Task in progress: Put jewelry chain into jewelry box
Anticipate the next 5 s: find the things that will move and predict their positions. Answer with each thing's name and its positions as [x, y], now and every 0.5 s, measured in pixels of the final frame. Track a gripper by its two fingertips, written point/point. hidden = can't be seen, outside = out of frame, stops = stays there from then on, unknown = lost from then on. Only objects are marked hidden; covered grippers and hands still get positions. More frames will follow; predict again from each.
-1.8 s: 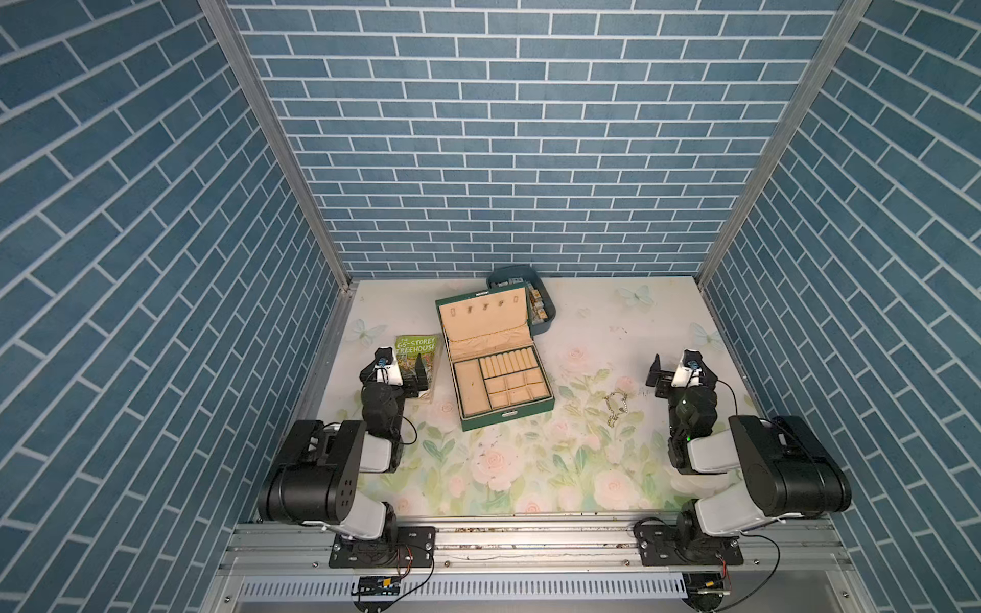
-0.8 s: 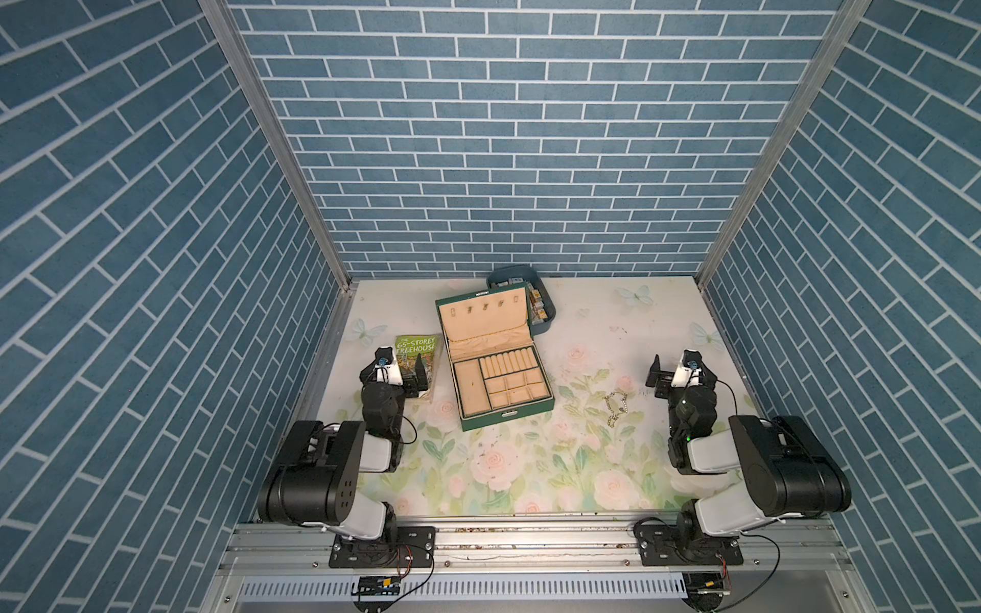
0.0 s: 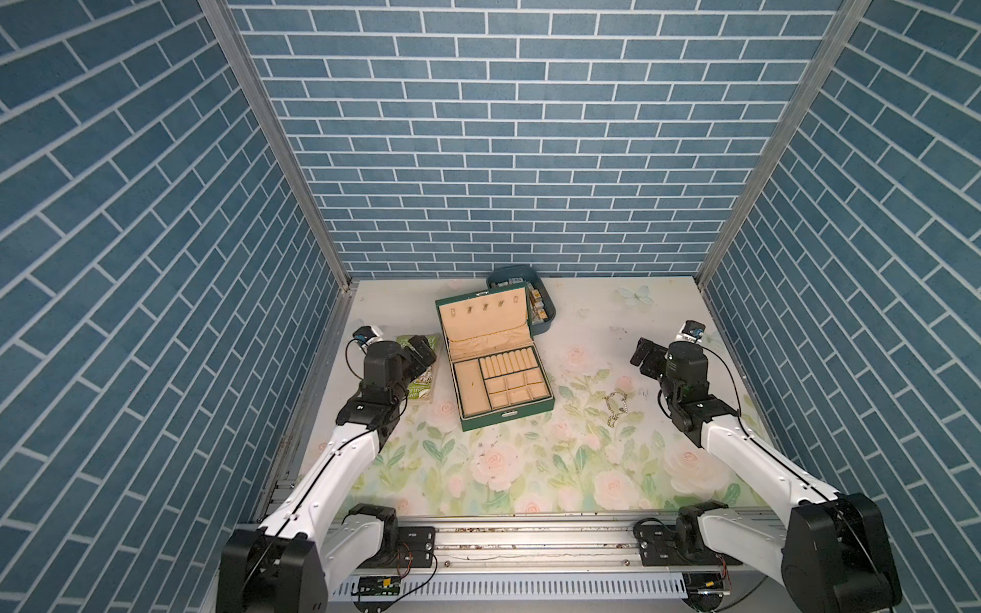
robot's left gripper: [395, 362]/[425, 339] [429, 396]/[460, 380] [443, 393]/[474, 379] [445, 391]/[476, 378] [446, 391]/[478, 379] [449, 386]/[480, 374] [450, 386]/[481, 374] [449, 369]/[481, 358] [450, 370]/[482, 359] [452, 376]/[485, 366] [454, 376]/[486, 367]
robot's right gripper: [641, 341]/[676, 356] [630, 388]/[650, 394] [626, 403]/[640, 406] [621, 399]/[630, 400] [620, 399]/[627, 400] [622, 403]/[630, 404] [626, 402]/[627, 402] [628, 377]/[632, 377] [619, 392]/[635, 394] [621, 401]/[632, 402] [623, 404]/[632, 405]

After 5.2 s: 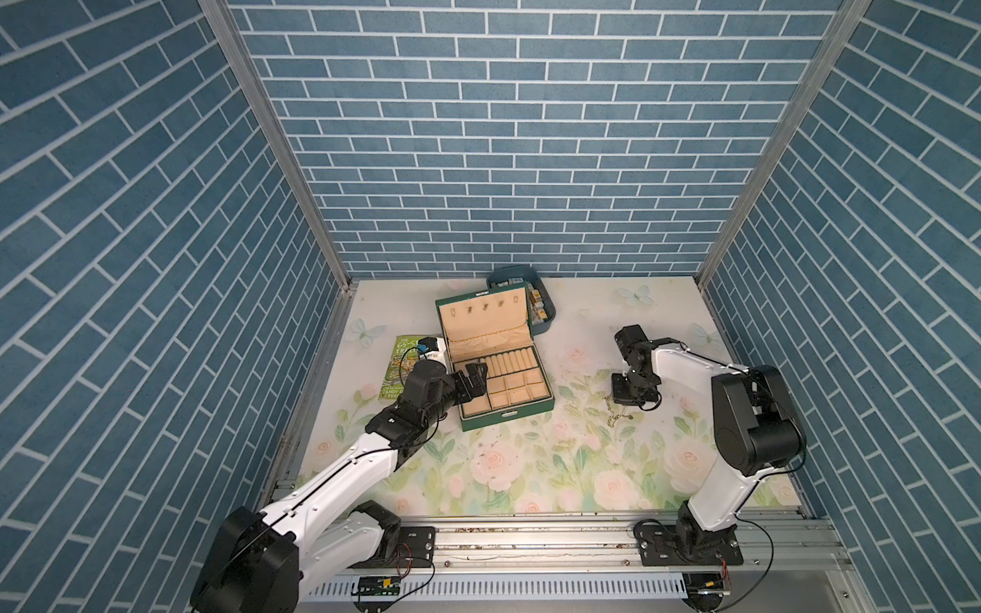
thin metal jewelry chain: [616, 406] [616, 406] [611, 395] [603, 372] [598, 362] [593, 341] [596, 339] [588, 345] stops
robot's left gripper: [454, 376]/[486, 367] [454, 376]/[486, 367] [453, 374]/[486, 365] [467, 363]/[500, 360] [482, 342]/[513, 352] [511, 348]/[536, 374] [533, 362]/[557, 394] [551, 359]/[578, 394] [570, 354]/[597, 392] [588, 371]/[594, 381] [592, 378]/[593, 380]
robot's right gripper: [625, 404]/[627, 404] [627, 403]/[629, 403] [626, 368]/[627, 368] [616, 336]/[618, 336] [608, 313]/[609, 312] [604, 300]/[605, 300] [599, 304]/[601, 303] [592, 310]/[593, 309] stops

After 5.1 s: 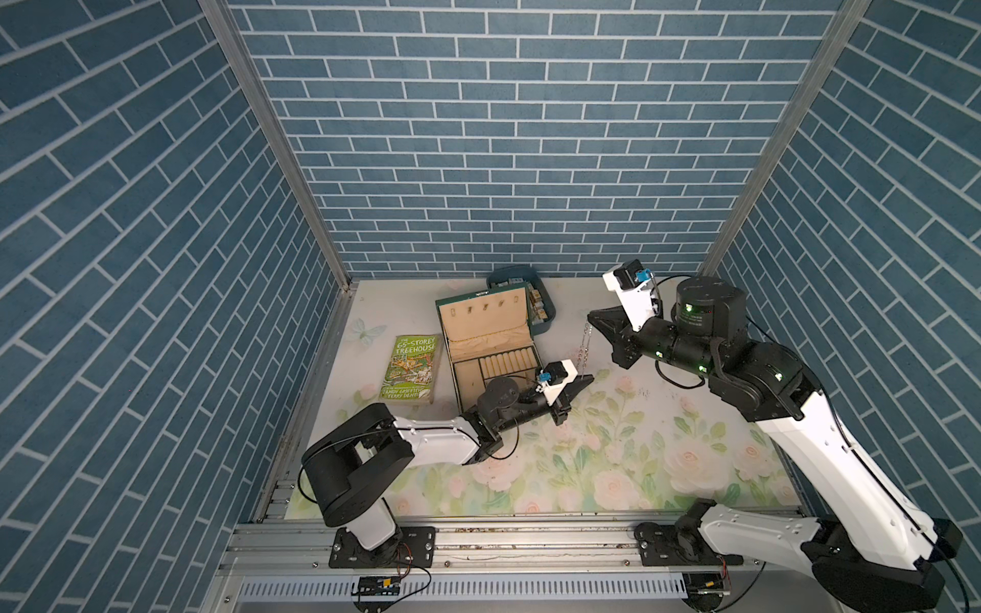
robot's left gripper: [592, 378]/[593, 380] [589, 371]/[599, 390] [581, 370]/[595, 396] [531, 350]/[564, 390] [473, 310]/[512, 306] [463, 331]/[488, 311] [472, 339]/[481, 313] [477, 332]/[482, 307] [489, 323]/[493, 298] [484, 322]/[487, 298] [484, 323]/[486, 303]

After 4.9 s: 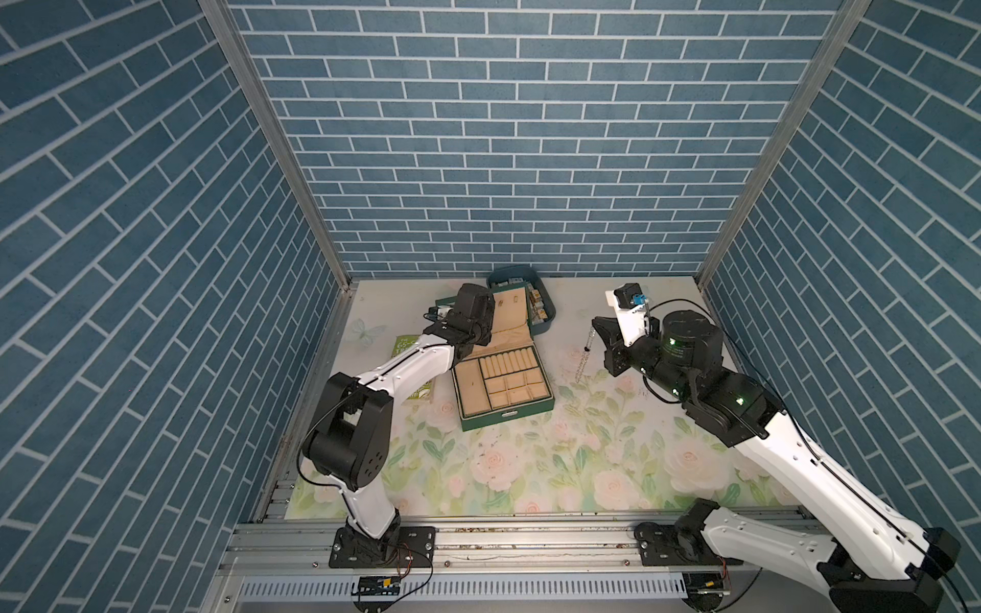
robot's left gripper: [484, 323]/[487, 302] [484, 318]/[486, 306] [483, 321]/[483, 313] [479, 331]/[480, 326] [478, 318]/[480, 302] [482, 319]/[484, 304] [484, 316]/[487, 301] [486, 317]/[487, 306] stops

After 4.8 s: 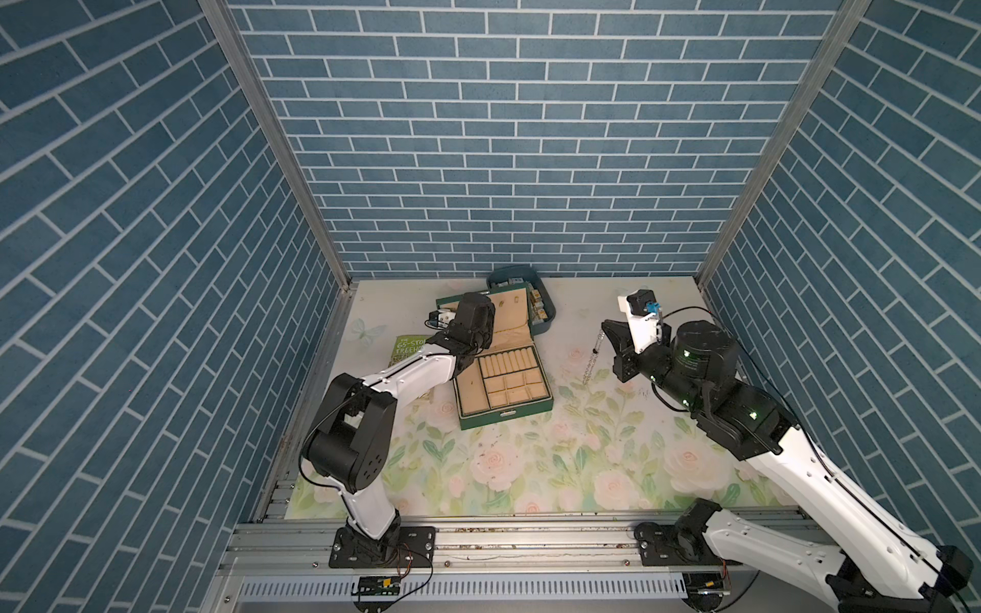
thin metal jewelry chain: [592, 360] [590, 359] [589, 356] [586, 350] [580, 349] [575, 352] [573, 355] [574, 357] [574, 357] [574, 357] [563, 352]
robot's left gripper: [486, 315]/[486, 313] [483, 328]/[485, 313] [465, 313]/[474, 289] [461, 332]/[487, 333] [510, 362]/[538, 396] [530, 371]/[560, 407] [555, 366]/[581, 402] [566, 370]/[586, 403] [570, 379]/[583, 400] [575, 388]/[576, 389] [544, 374]/[545, 375]
robot's right gripper: [603, 325]/[605, 324] [602, 325]/[603, 324] [599, 320]/[601, 320] [598, 311]/[599, 310] [593, 306]/[595, 305] [586, 309]/[587, 308] [582, 317]/[583, 316] stops

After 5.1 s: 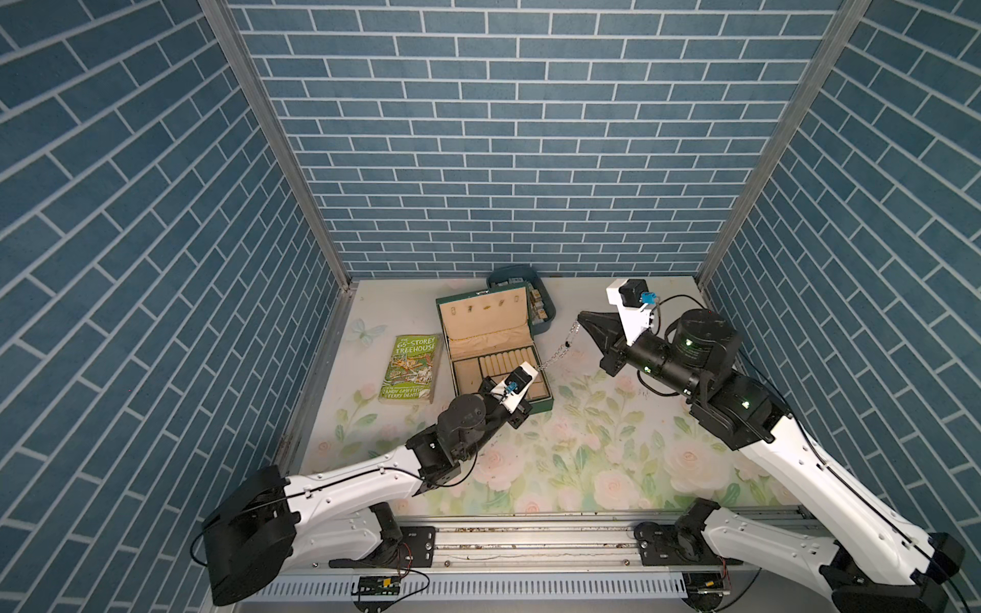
thin metal jewelry chain: [558, 349] [520, 322] [497, 311] stops
robot's left gripper: [534, 371]/[535, 372] [478, 340]/[479, 340] [462, 319]/[463, 319] [462, 307]/[463, 307] [459, 298]/[461, 299] [460, 297]/[461, 297] [459, 296]/[460, 296] [458, 297]/[460, 297] [459, 295]/[460, 296] [455, 302]/[456, 302] [456, 309]/[458, 309]
robot's right gripper: [579, 317]/[580, 316] [549, 298]/[550, 297] [525, 292]/[526, 292] [520, 287]/[521, 286] stops

